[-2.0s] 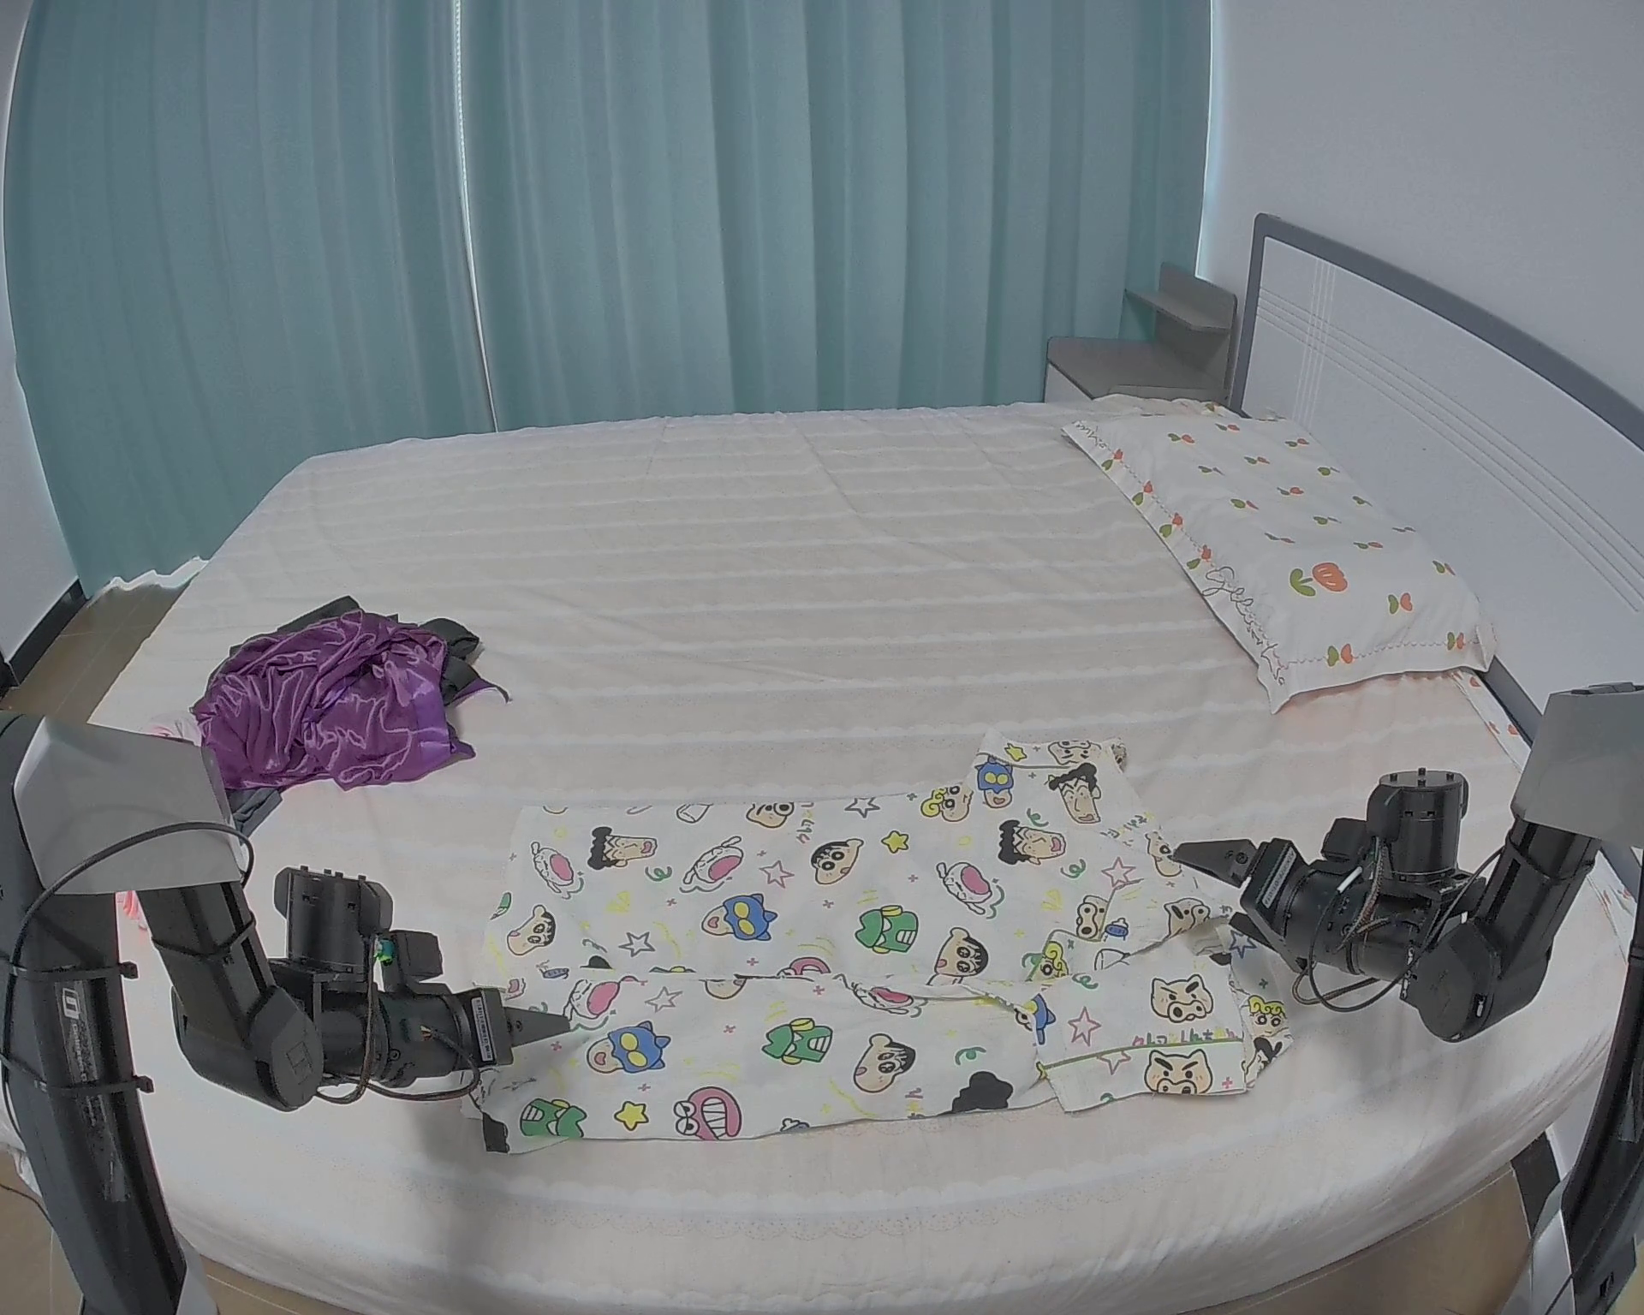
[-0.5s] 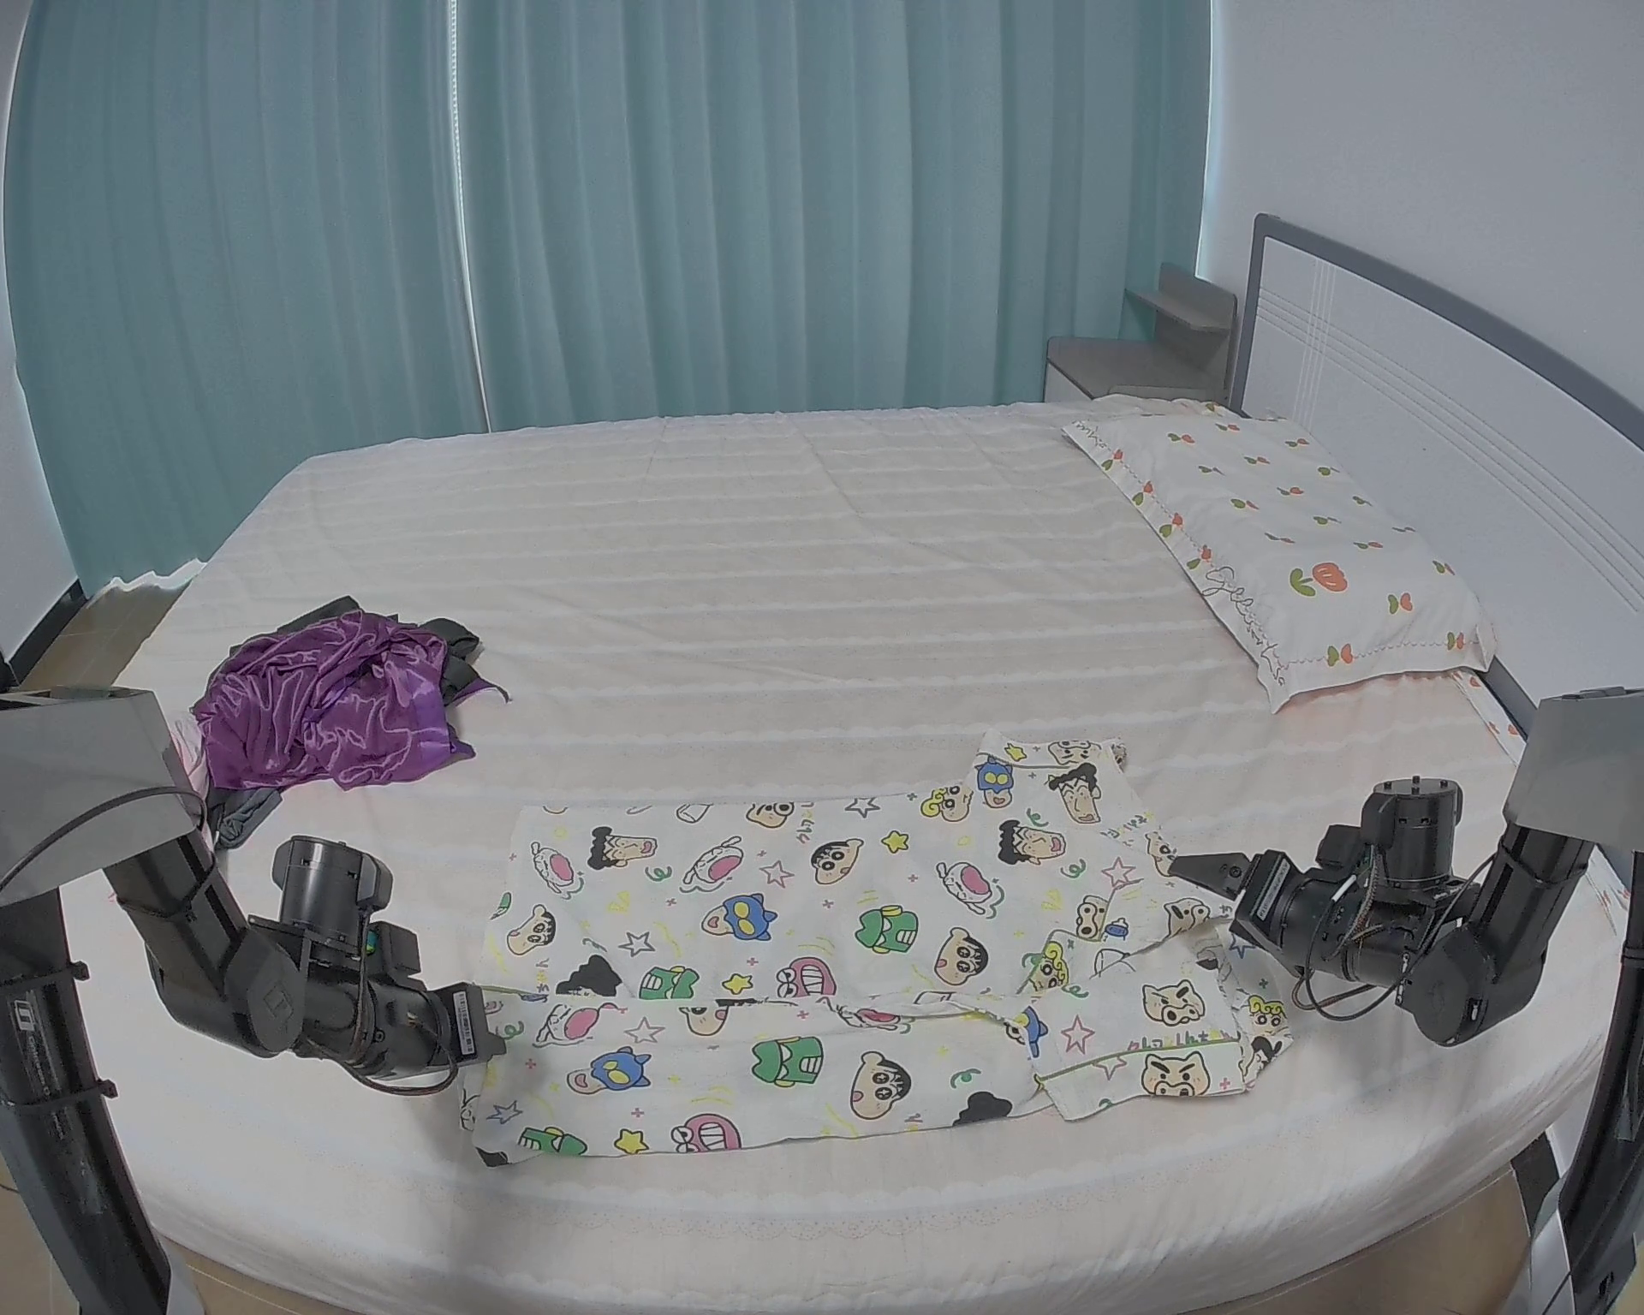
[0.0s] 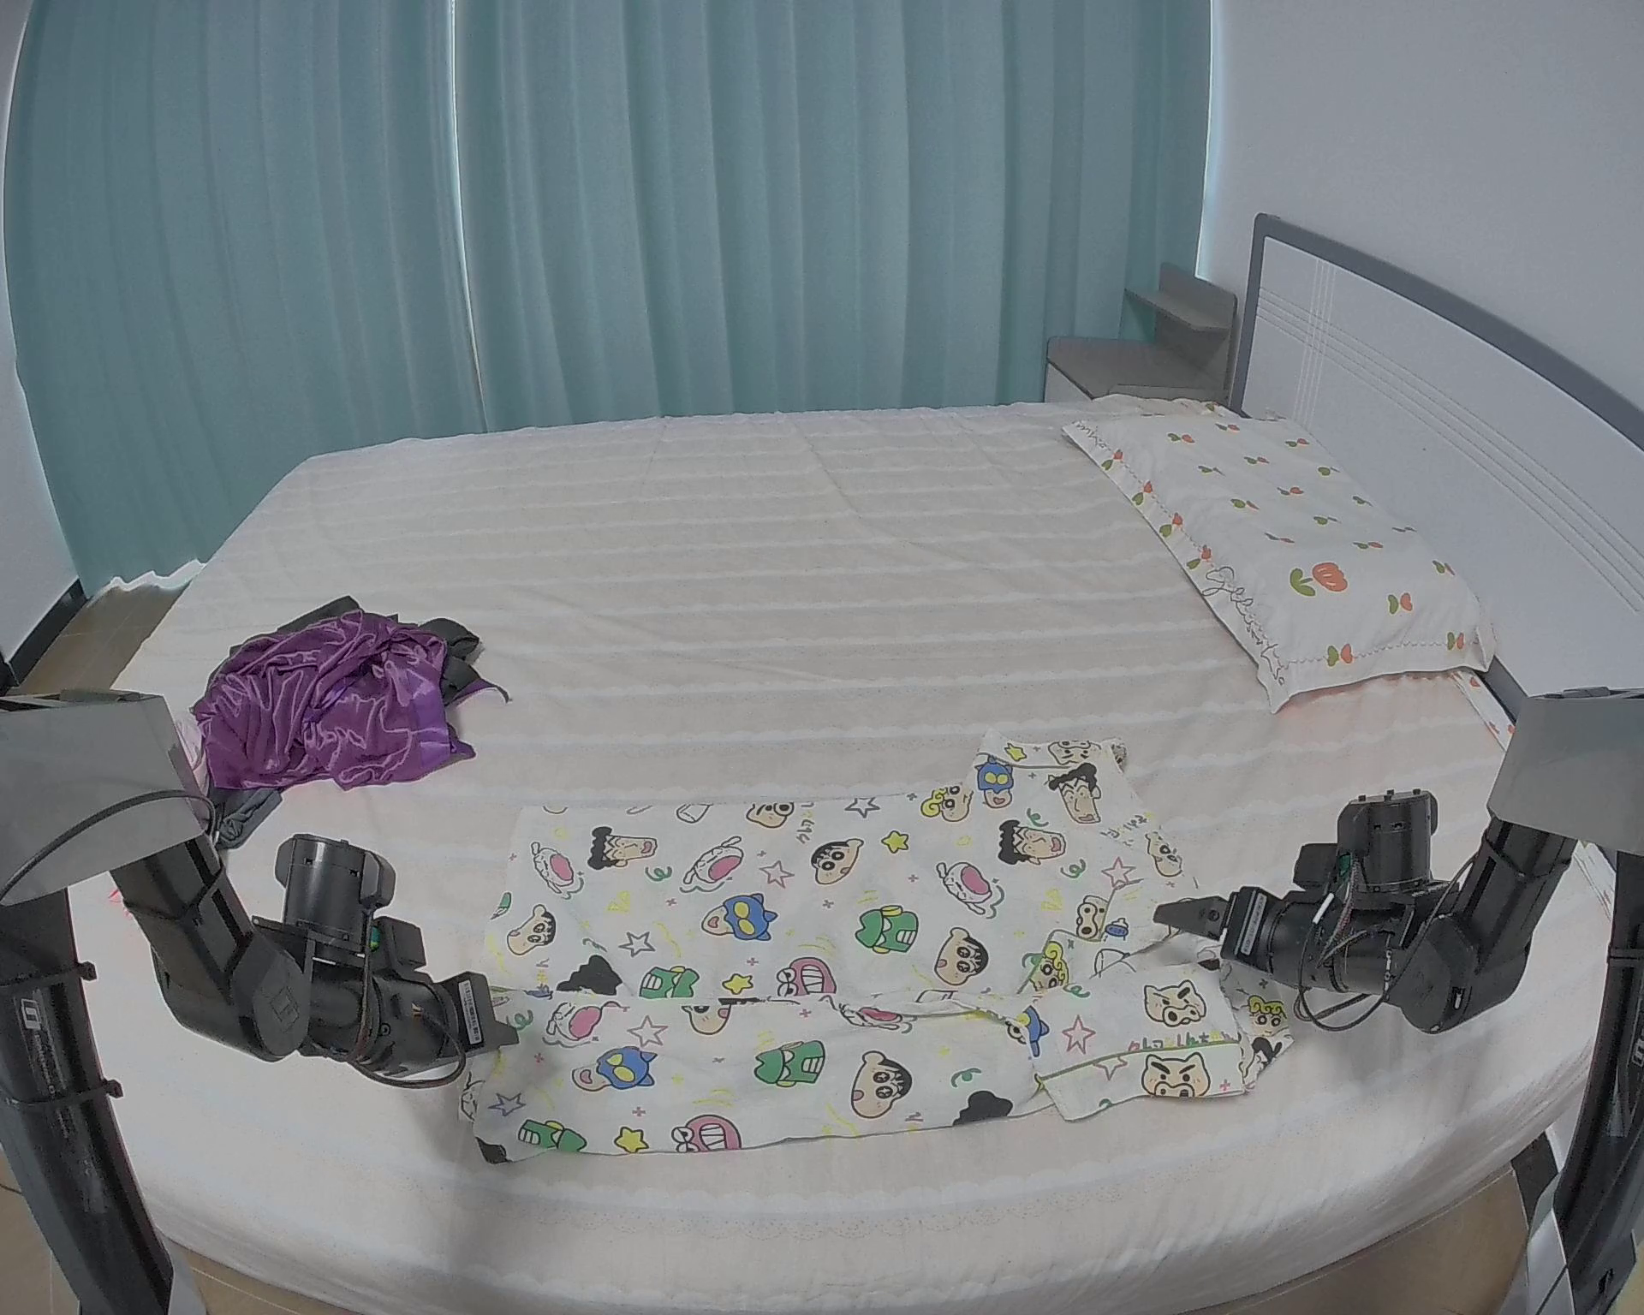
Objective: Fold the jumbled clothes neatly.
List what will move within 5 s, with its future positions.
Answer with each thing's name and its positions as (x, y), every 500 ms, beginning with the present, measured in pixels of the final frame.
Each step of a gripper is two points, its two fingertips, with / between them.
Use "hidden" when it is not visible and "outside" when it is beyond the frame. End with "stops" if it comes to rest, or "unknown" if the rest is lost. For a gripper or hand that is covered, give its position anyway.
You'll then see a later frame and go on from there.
robot's left gripper: (511, 1033)/(514, 1031) (471, 1049)/(558, 1015) (446, 1021)/(521, 978) stops
robot's right gripper: (1158, 920)/(1231, 950) (1153, 958)/(1221, 978) (1129, 982)/(1187, 987) (1158, 965)/(1161, 966) (1170, 892)/(1173, 893) (1155, 878)/(1199, 892) (1193, 837)/(1259, 883) (1138, 982)/(1218, 1033) (1138, 1005)/(1219, 1055) (1180, 972)/(1259, 1025) (1079, 977)/(1163, 1024)

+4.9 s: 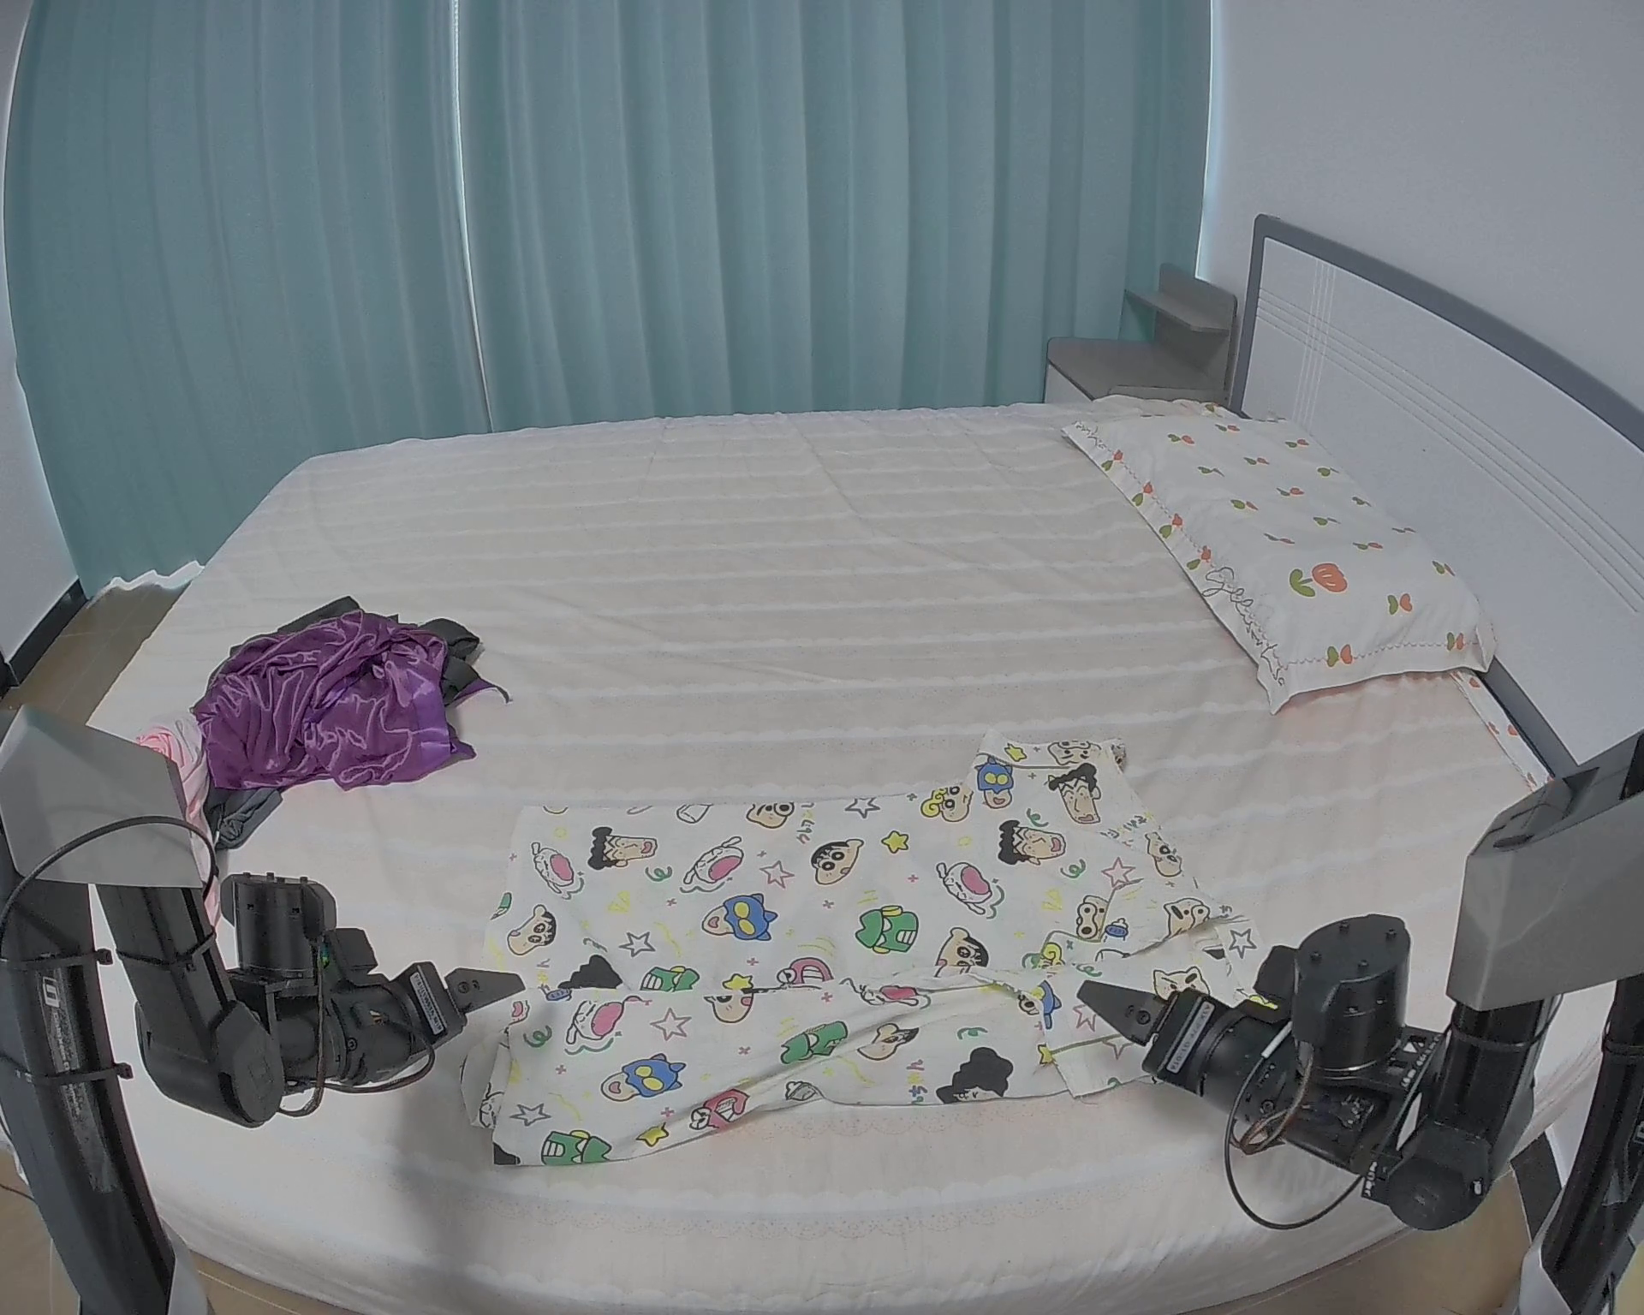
robot's left gripper: (446, 1033)/(517, 985) (446, 1031)/(517, 984) (446, 1031)/(517, 984) (446, 1032)/(517, 986) (447, 1034)/(518, 988) (447, 1034)/(518, 988) (447, 1034)/(519, 988) (447, 1034)/(519, 988) (452, 1025)/(518, 968) (479, 958)/(549, 904) (520, 957)/(601, 935)
robot's right gripper: (1085, 985)/(1170, 1029) (1097, 954)/(1175, 1007) (1102, 1017)/(1186, 1065) (1066, 1063)/(1158, 1100) (1054, 1029)/(1144, 1070) (1094, 1047)/(1123, 1061) (1120, 1048)/(1124, 1050) (1105, 976)/(1109, 978) (1133, 889)/(1138, 892) (1154, 873)/(1158, 875) (1158, 862)/(1162, 865)

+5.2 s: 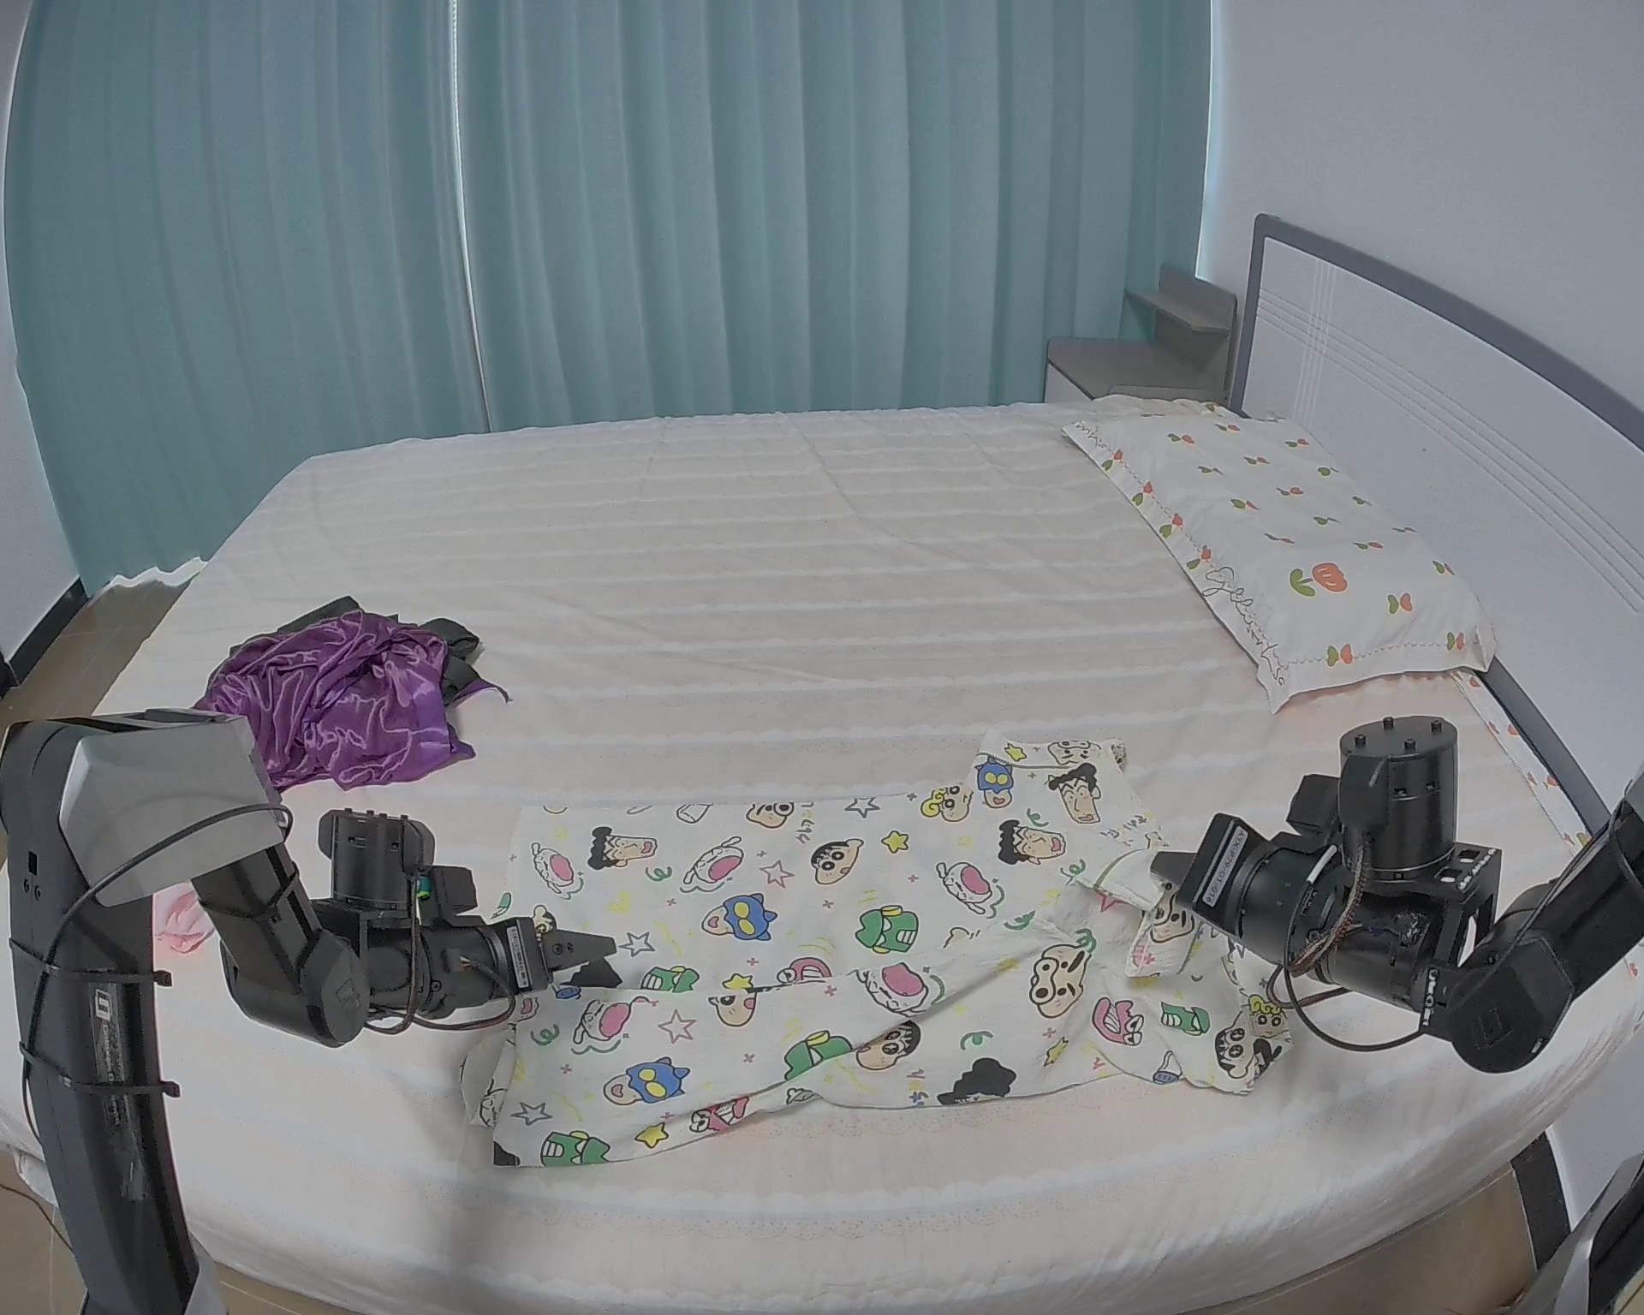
robot's left gripper: (529, 974)/(610, 953) (543, 994)/(622, 975) (544, 992)/(608, 980) (552, 988)/(556, 988) (519, 993)/(522, 992) (474, 1020)/(479, 1019) (458, 1091)/(462, 1091) (457, 1086)/(461, 1086) (476, 1052)/(480, 1051) (493, 1015)/(497, 1014) (501, 990)/(506, 989)
robot's right gripper: (1159, 862)/(1163, 865) (1162, 865)/(1166, 868) (1159, 868)/(1163, 870) (1160, 867)/(1164, 870) (1167, 875)/(1171, 878) (1185, 886)/(1189, 889) (1212, 913)/(1216, 915) (1216, 920)/(1220, 923) (1179, 905)/(1183, 907) (1151, 896)/(1155, 898) (1134, 884)/(1138, 886)

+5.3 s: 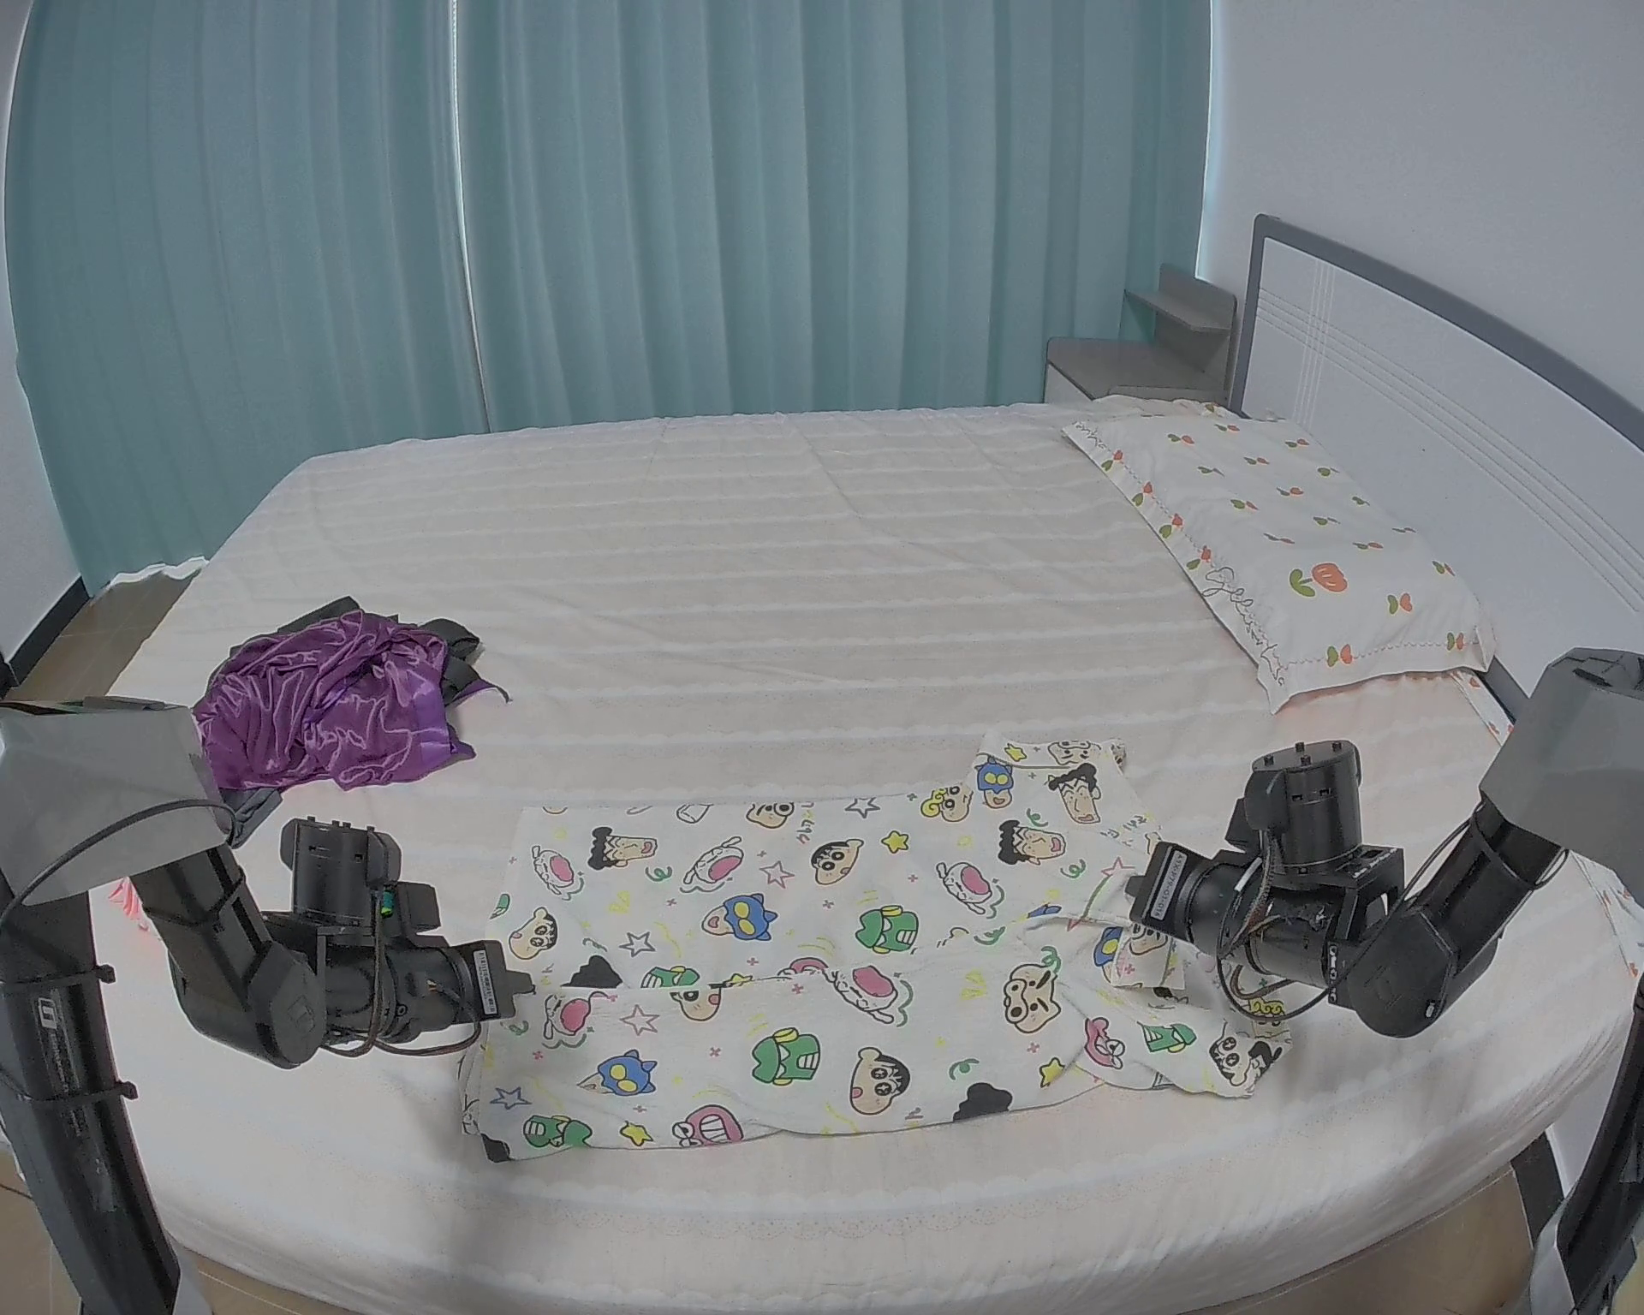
robot's left gripper: (523, 982)/(527, 982) (531, 983)/(536, 982) (477, 988)/(566, 957) (469, 980)/(531, 912) (461, 972)/(519, 905) (462, 978)/(520, 913) (462, 984)/(521, 919) (462, 984)/(521, 920) (462, 990)/(523, 929) stops
robot's right gripper: (1133, 883)/(1138, 885) (1126, 884)/(1131, 886) (1087, 878)/(1177, 925) (1104, 897)/(1198, 920) (1115, 865)/(1195, 879) (1115, 862)/(1172, 872) (1156, 853)/(1160, 854) (1162, 845)/(1166, 846) (1158, 953)/(1161, 952) (1155, 1053)/(1159, 1051) (1125, 1082)/(1195, 1031)

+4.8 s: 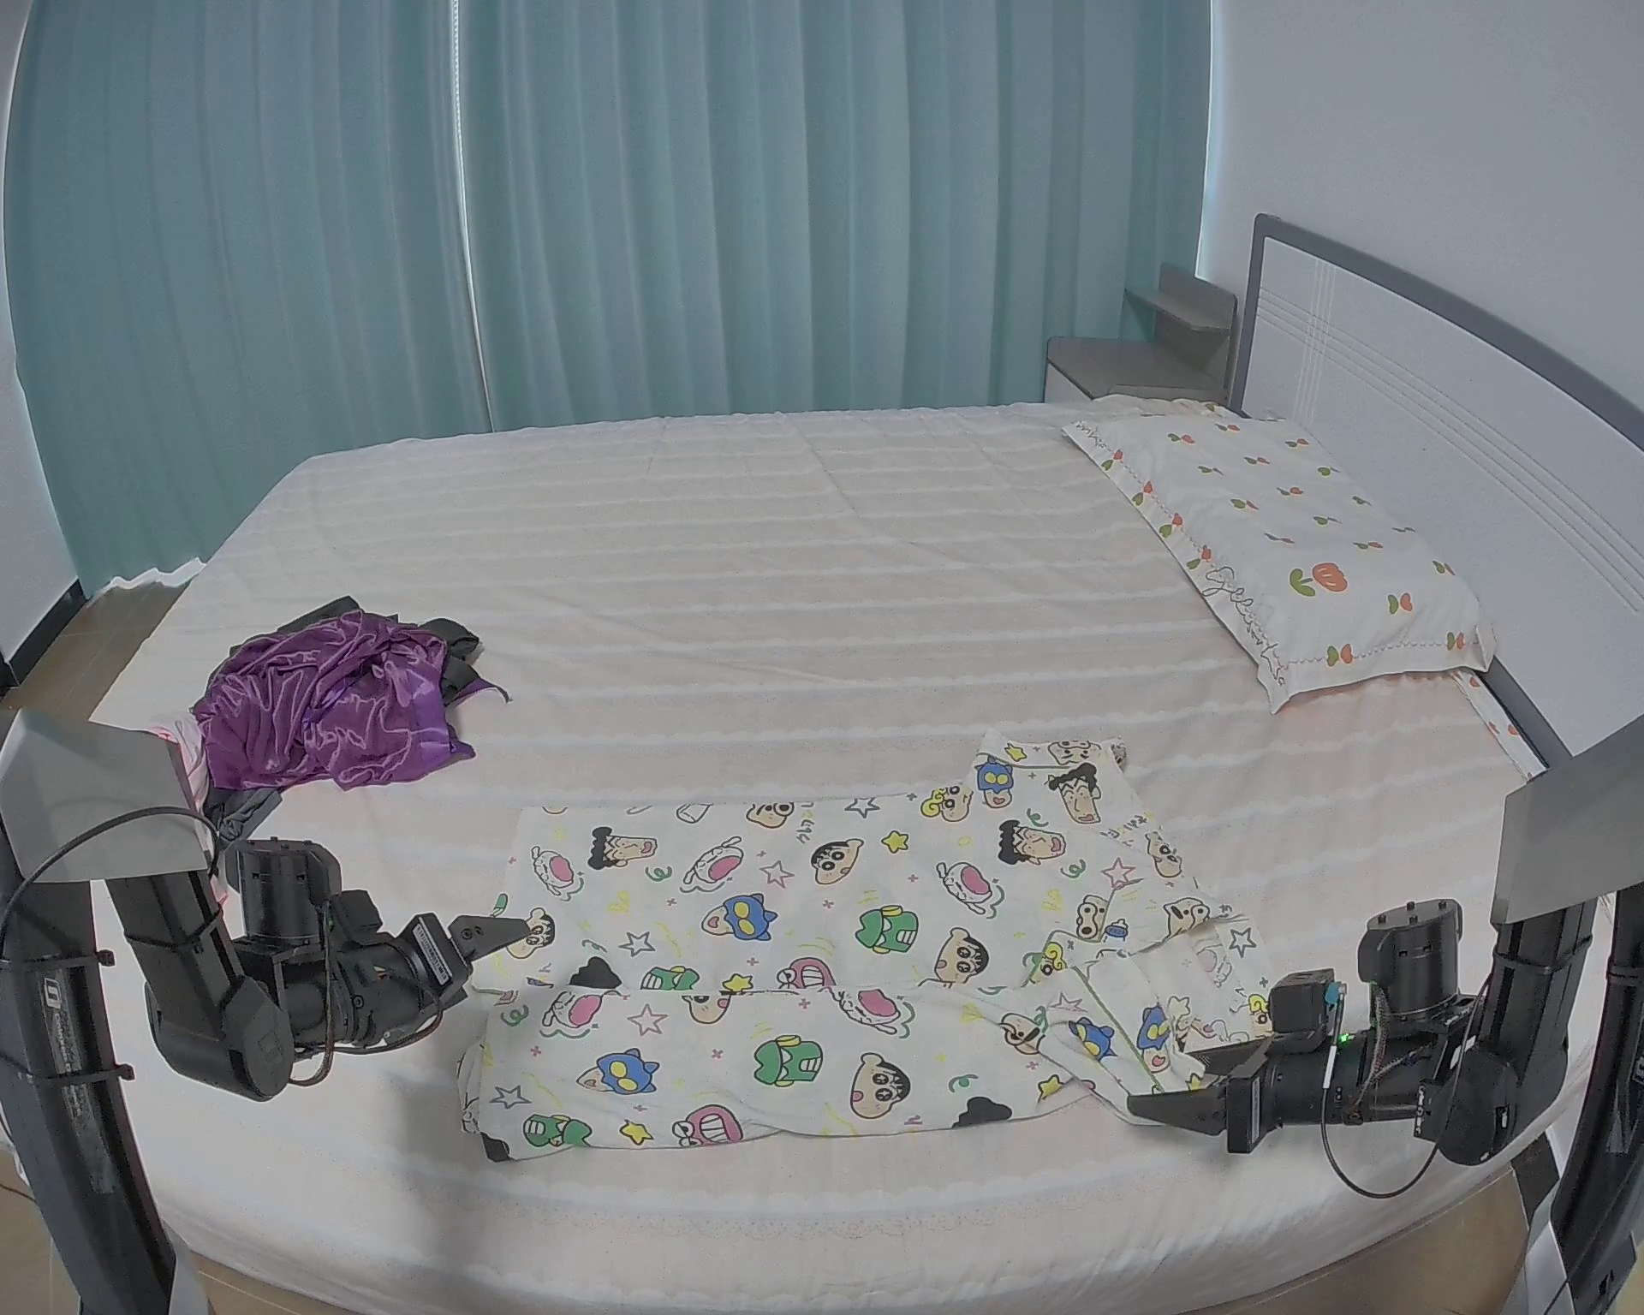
robot's right gripper: (1127, 1102)/(1184, 1057) (1118, 996)/(1189, 966) (1126, 973)/(1203, 961) (1113, 985)/(1195, 977) (1124, 991)/(1128, 991) (1133, 980)/(1138, 980) (1112, 1019)/(1177, 1014) (1117, 1016)/(1203, 1023) (1154, 1027)/(1158, 1028) (1163, 976)/(1167, 975) (1162, 1010)/(1195, 1003)

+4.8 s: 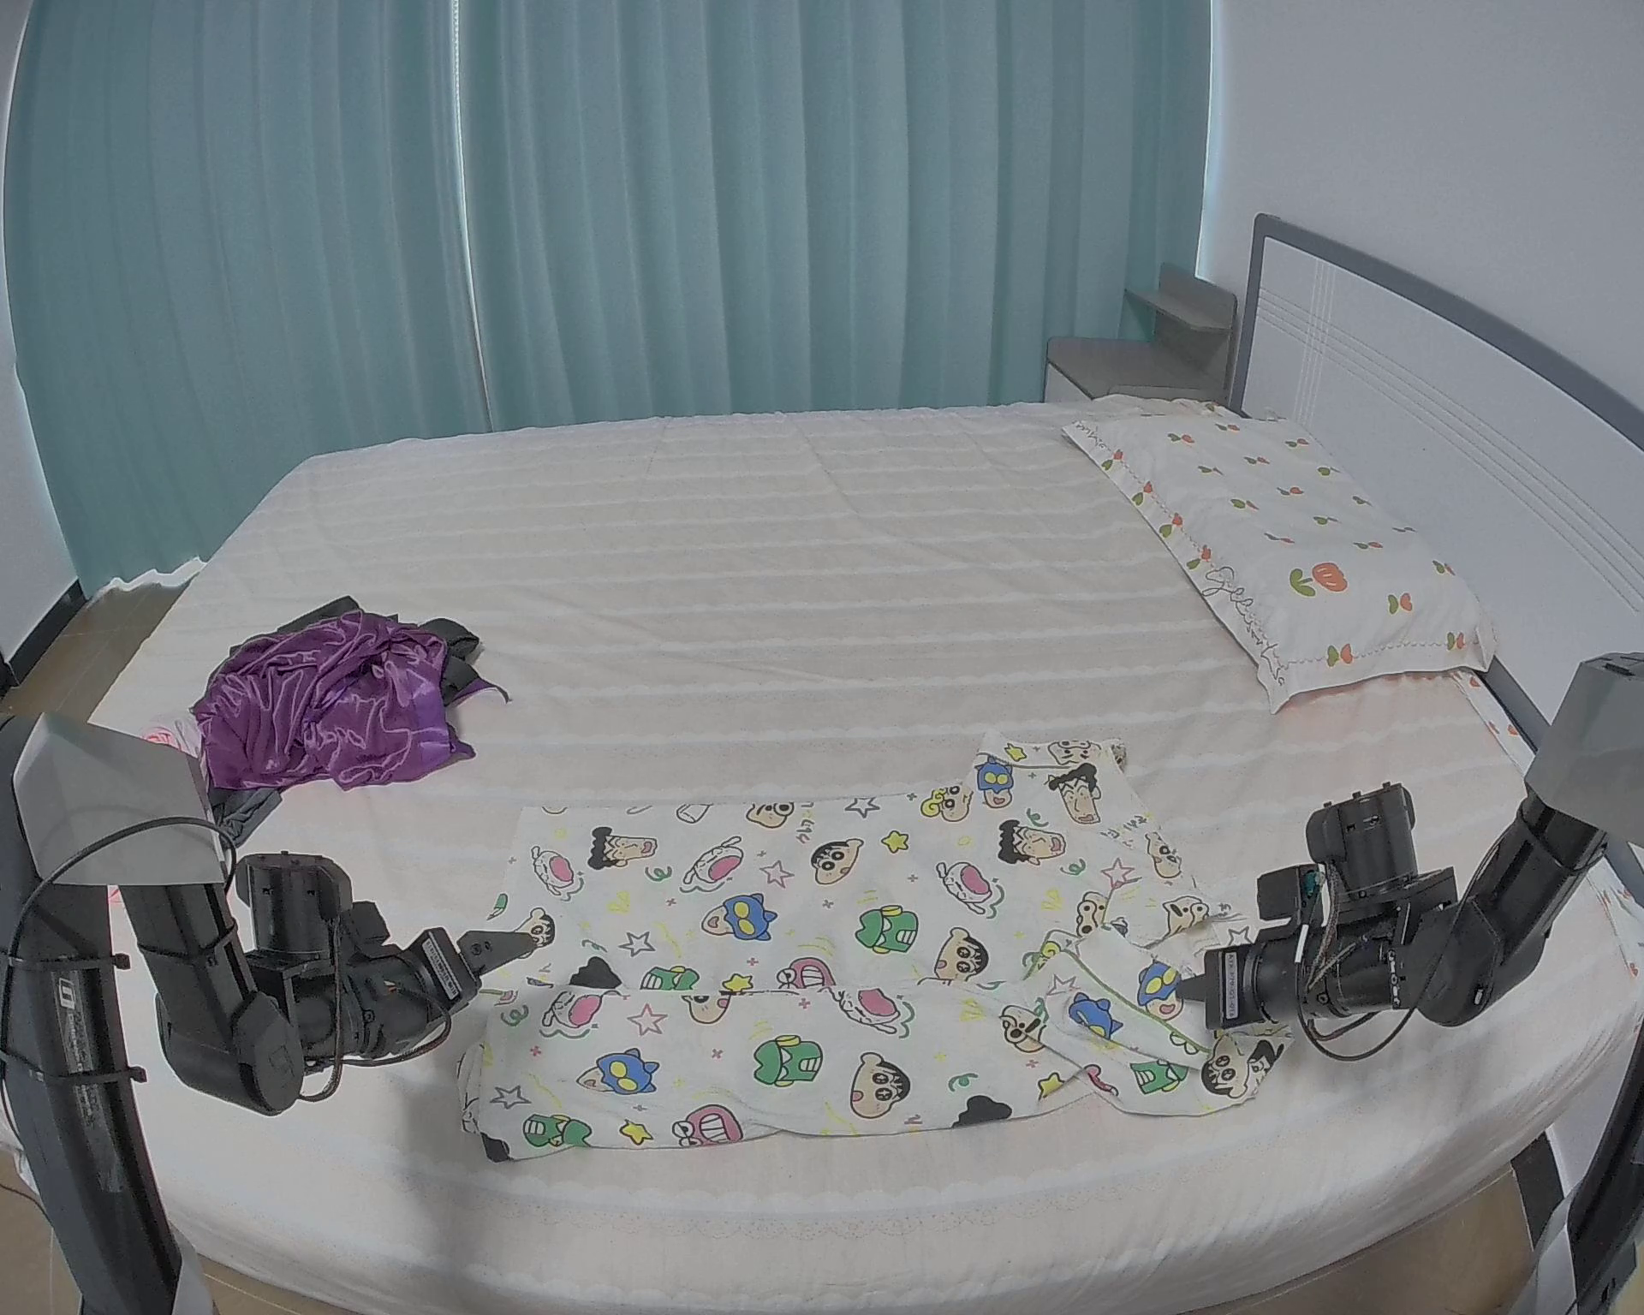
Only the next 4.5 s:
robot's right gripper: (1179, 992)/(1183, 992) (1117, 1016)/(1205, 999) (1171, 1010)/(1175, 1009) (1185, 1055)/(1189, 1053) (1170, 998)/(1174, 996) (1112, 1091)/(1191, 1030) (1091, 1008)/(1171, 999) (1092, 977)/(1157, 989) (1107, 972)/(1110, 973) (1105, 997)/(1108, 997)

